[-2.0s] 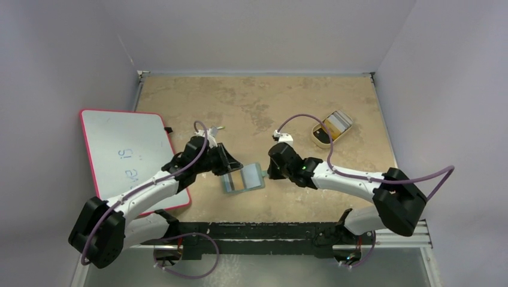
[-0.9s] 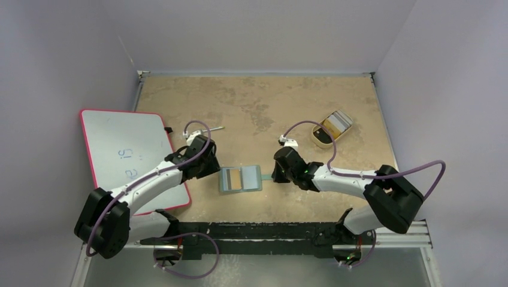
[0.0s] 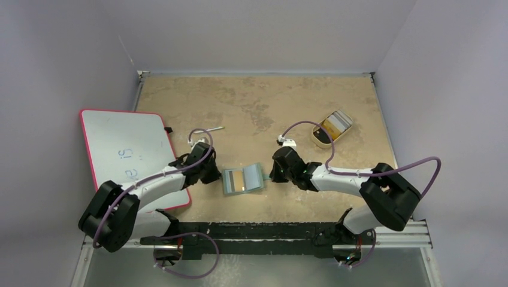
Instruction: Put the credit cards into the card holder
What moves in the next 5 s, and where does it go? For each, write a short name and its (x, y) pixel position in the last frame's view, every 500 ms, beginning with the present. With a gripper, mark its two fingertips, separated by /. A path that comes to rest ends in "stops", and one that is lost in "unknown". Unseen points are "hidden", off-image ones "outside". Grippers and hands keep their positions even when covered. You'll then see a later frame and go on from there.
robot's left gripper: (221, 176)/(222, 176) (238, 169)/(239, 169) (241, 170)/(241, 169) (243, 172)/(244, 172) (243, 172)/(244, 172) (236, 175)/(239, 173) stops
robot's right gripper: (270, 175)/(270, 175) (268, 174)/(268, 174) (260, 168)/(260, 168) (258, 167)/(258, 167) (254, 167)/(254, 167) (252, 167)/(252, 167) (251, 168)/(251, 168) (250, 168)/(250, 168) (249, 169)/(249, 169) (248, 169)/(248, 169) (246, 172)/(246, 172)

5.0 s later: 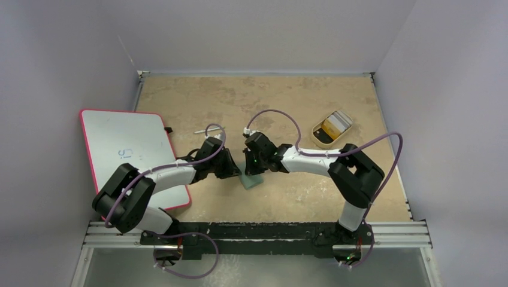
robot's left gripper: (238, 173)/(240, 172) (237, 172)/(240, 171) (241, 167)/(243, 166) (244, 167)/(246, 166) (244, 167)/(246, 166) (244, 167)/(247, 166) (244, 167)/(246, 166) (244, 167)/(246, 166) (244, 167)/(246, 166) (244, 167)/(246, 166) (236, 157)/(239, 156)
robot's right gripper: (246, 172)/(246, 172) (247, 171)/(248, 171) (257, 165)/(259, 165) (255, 168)/(256, 168) (254, 170)/(256, 169) (253, 168)/(254, 167) (254, 166)/(256, 165) (253, 166)/(255, 165) (253, 167)/(255, 166) stops

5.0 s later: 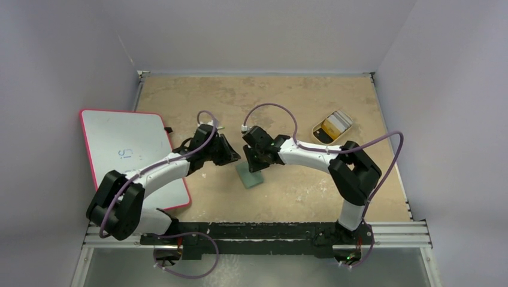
robot's left gripper: (237, 158)/(240, 157) (230, 165)/(232, 164) (230, 166)/(232, 165) (229, 167)/(232, 165) (229, 167)/(232, 165) (230, 167)/(232, 166) (232, 167)/(235, 165) (233, 168)/(237, 165) (230, 169)/(235, 166) (226, 174)/(231, 171) (232, 172)/(235, 170)

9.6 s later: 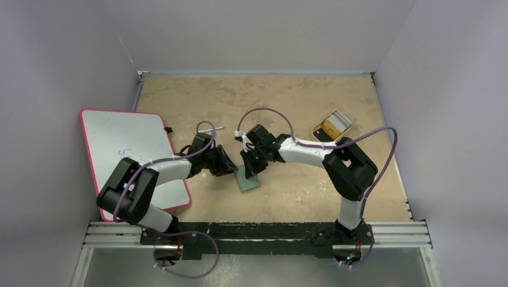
robot's right gripper: (247, 177)/(247, 177) (247, 178)/(247, 178) (242, 171)/(243, 171) (248, 168)/(250, 167) (250, 173)/(253, 171) (251, 172)/(252, 172) (249, 174)/(251, 173) (247, 170)/(250, 168) (249, 173)/(253, 172) stops

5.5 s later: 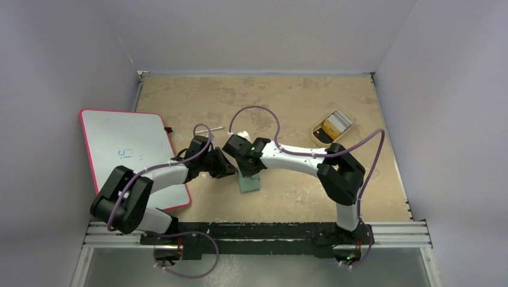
robot's left gripper: (235, 171)/(237, 170) (235, 171)/(237, 170) (235, 172)/(237, 170) (235, 172)/(237, 170) (236, 171)/(237, 169) (245, 172)/(246, 171) stops

